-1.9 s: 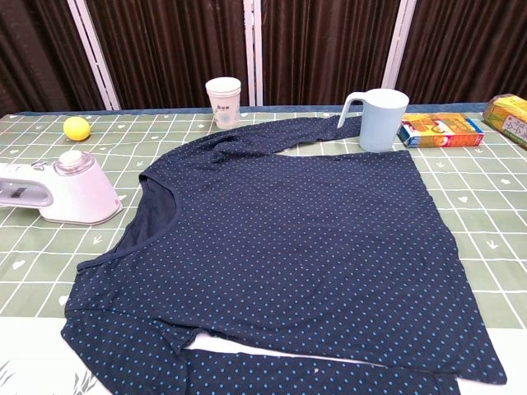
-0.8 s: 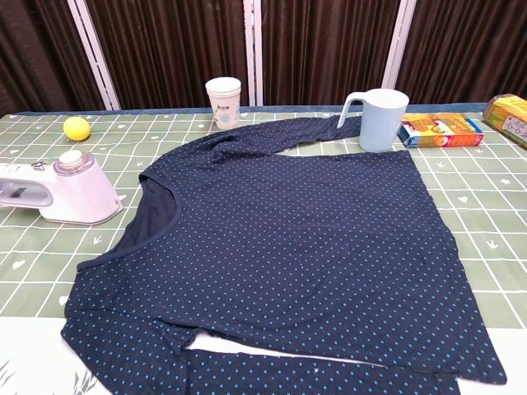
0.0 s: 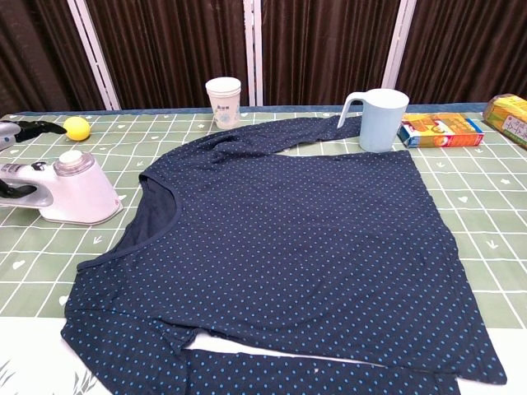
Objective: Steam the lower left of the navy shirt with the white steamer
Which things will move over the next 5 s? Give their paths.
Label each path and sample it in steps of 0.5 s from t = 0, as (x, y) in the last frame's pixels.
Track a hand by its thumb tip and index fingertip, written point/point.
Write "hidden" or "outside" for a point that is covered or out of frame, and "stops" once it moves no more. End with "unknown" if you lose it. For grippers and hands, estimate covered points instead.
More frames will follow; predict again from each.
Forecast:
white handheld steamer: (61, 189) (62, 188) (60, 187) (70, 169) (122, 172) (186, 211) (205, 237) (206, 256) (195, 263) (178, 256) (164, 251)
five-fingered robot hand: (36, 188)/(67, 132) (43, 190)/(56, 158) (42, 189)/(52, 162) (51, 172)/(61, 143) (101, 170)/(115, 142) (166, 203)/(185, 177) (186, 227)/(205, 202) (184, 244)/(204, 220) (172, 251)/(193, 227) (154, 247)/(175, 221) (140, 243)/(161, 217)

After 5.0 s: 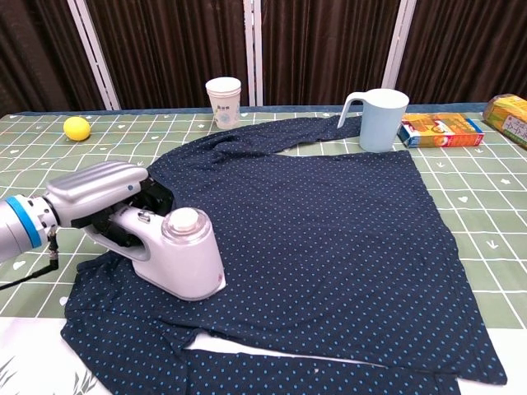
white handheld steamer: (164, 251) (205, 276) (207, 240) (203, 188) (213, 209) (237, 235) (254, 253) (242, 257) (216, 244) (206, 241) (234, 259)
five-fingered robot hand: (140, 243)/(161, 217) (177, 264)/(200, 239) (184, 231)/(203, 205) (186, 185)/(198, 160) (198, 207)/(210, 181) (217, 230)/(233, 203) (229, 242)/(249, 216) (217, 245)/(236, 221) (193, 234)/(212, 210) (184, 232)/(203, 207) (210, 248)/(230, 223)

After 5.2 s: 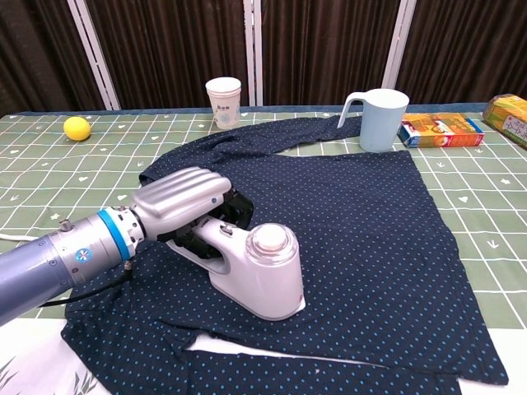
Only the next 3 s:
white handheld steamer: (245, 267) (229, 253) (196, 239) (155, 208) (112, 186) (80, 199) (77, 206)
five-fingered robot hand: (220, 254)/(241, 230) (205, 242)/(226, 217) (174, 232)/(192, 206) (133, 204)/(149, 177) (92, 187)/(111, 154) (64, 203)/(99, 159) (49, 214)/(88, 138)

